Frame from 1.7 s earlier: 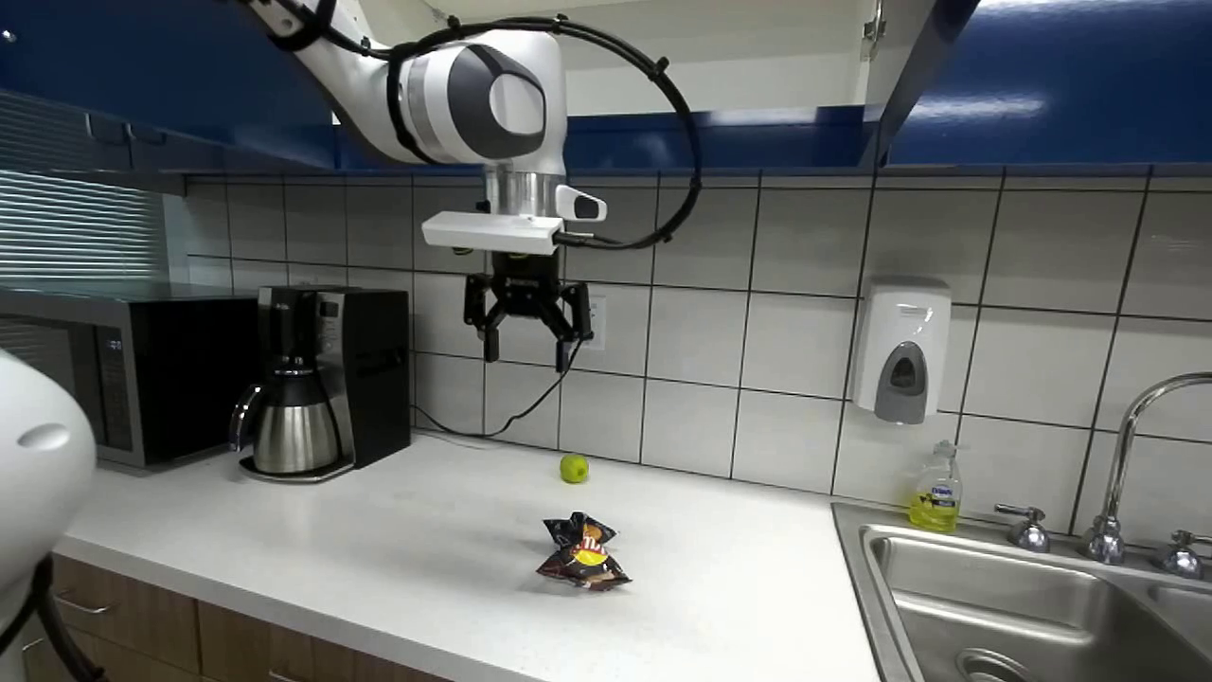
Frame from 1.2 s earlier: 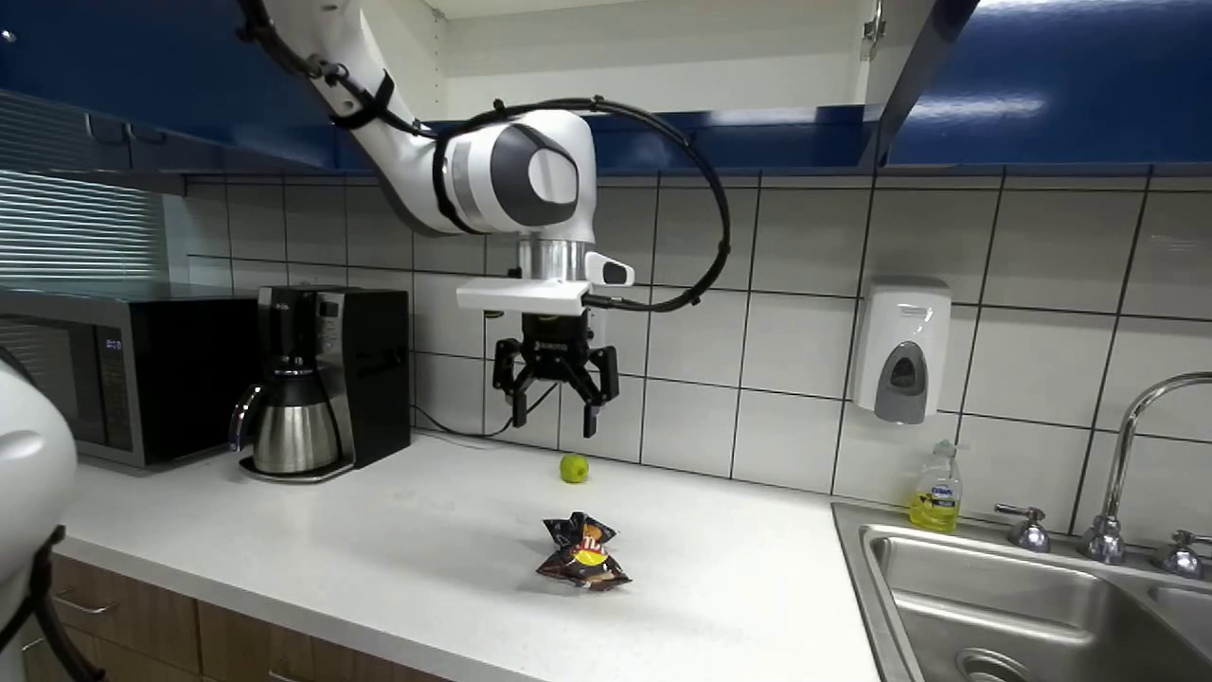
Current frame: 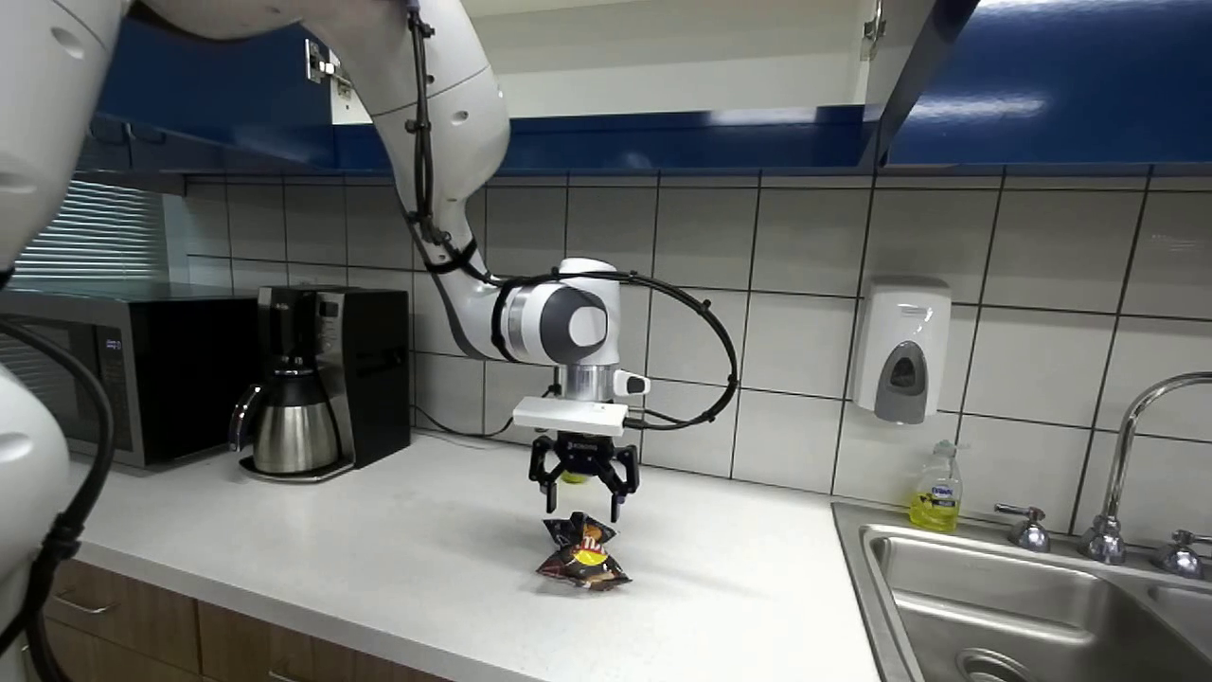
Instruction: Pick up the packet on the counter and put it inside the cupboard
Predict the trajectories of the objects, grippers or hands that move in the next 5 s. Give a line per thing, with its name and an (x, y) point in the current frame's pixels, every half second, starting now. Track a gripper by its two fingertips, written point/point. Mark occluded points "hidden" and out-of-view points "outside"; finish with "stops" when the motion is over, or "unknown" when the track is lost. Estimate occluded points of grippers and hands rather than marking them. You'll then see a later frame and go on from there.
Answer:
black snack packet: (583, 553) (583, 553) (583, 553) (581, 555) (578, 558) (579, 547) (576, 504) (545, 465) (509, 426) (480, 320) (462, 218)
gripper: (613, 518)/(553, 512) (614, 532)/(555, 527) (608, 537)/(553, 533) (590, 548)/(569, 547) (580, 550)/(578, 550) (582, 541)/(581, 541) (580, 495)/(579, 495) (555, 474)/(554, 474) (516, 420)/(515, 420) (486, 315)/(485, 315) (471, 215)/(470, 215)

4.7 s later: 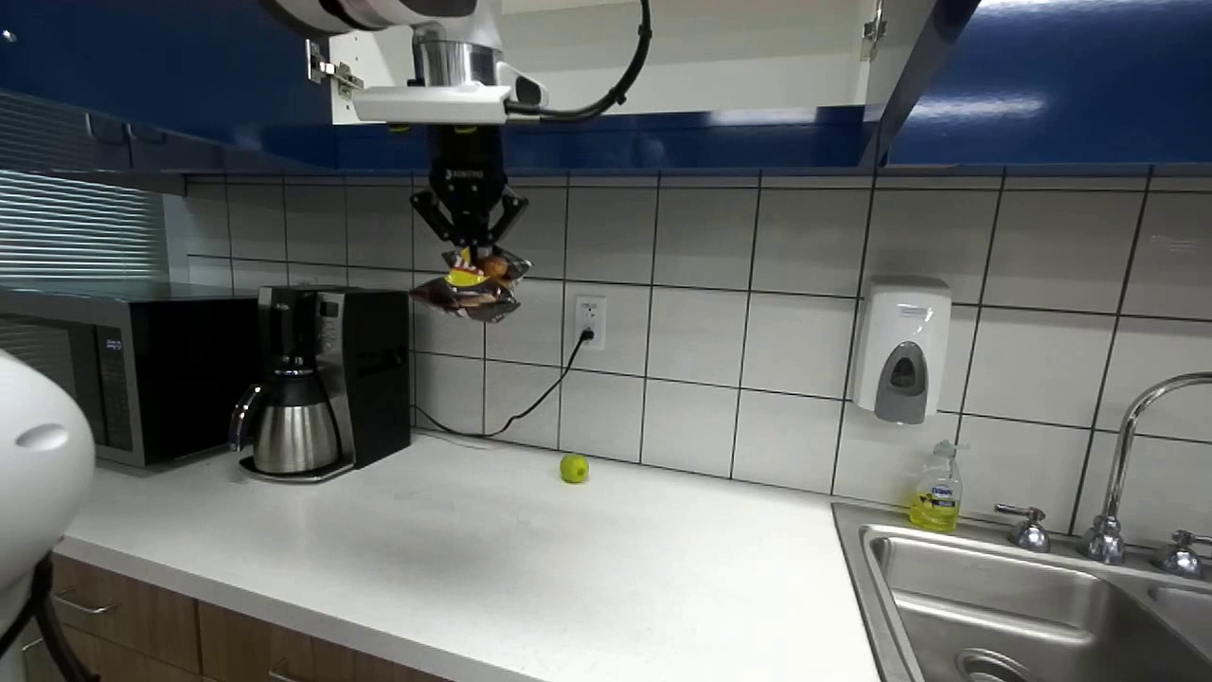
black snack packet: (470, 284) (459, 188) (457, 112) (465, 85) (481, 77) (497, 69) (516, 82) (527, 86) (537, 94) (542, 97) (546, 100)
gripper: (479, 279)/(477, 279) (469, 182)/(467, 182) (463, 108)/(462, 108) (472, 82)/(471, 82) (479, 59)/(478, 59) (503, 65)/(502, 65) (521, 81)/(521, 81) (530, 83)/(529, 83) (544, 94)/(543, 94) (562, 102)/(544, 104) (574, 80)/(530, 85)

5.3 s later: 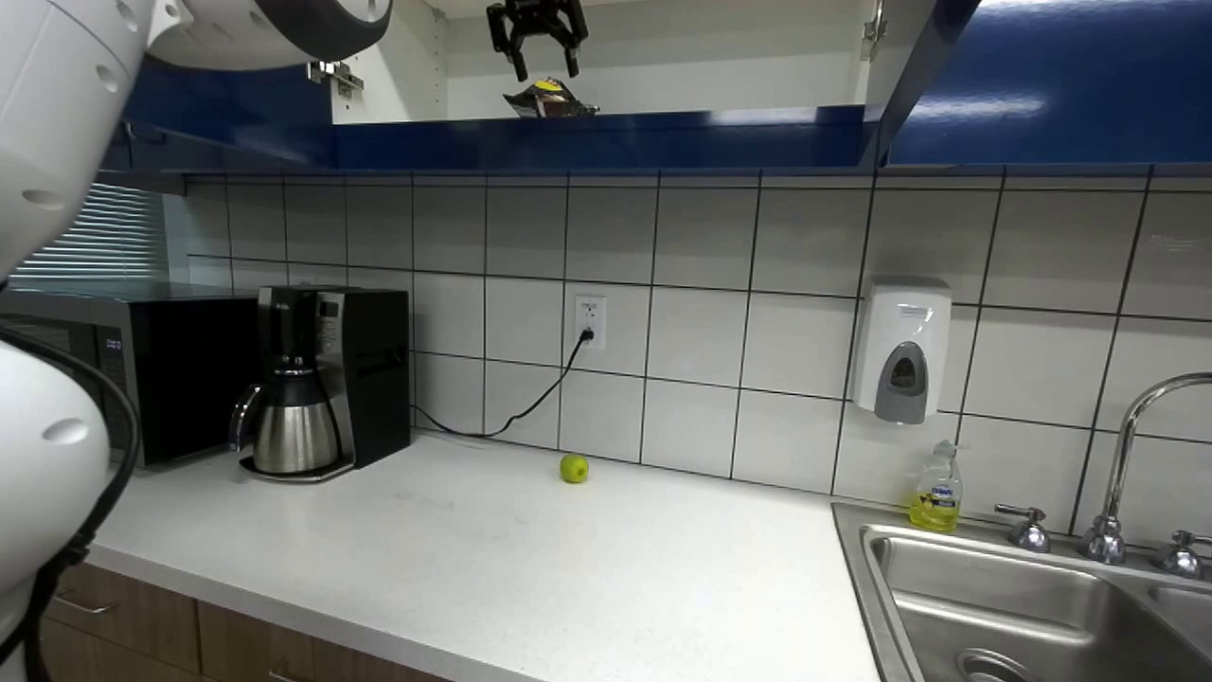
gripper: (574, 75)/(526, 80) (565, 35)/(515, 42) outside outside outside/(459, 2) (504, 53)/(440, 59) (482, 154)/(414, 156) (474, 248)/(404, 246) (474, 292)/(403, 289) (469, 311)/(396, 308) (469, 311)/(396, 308)

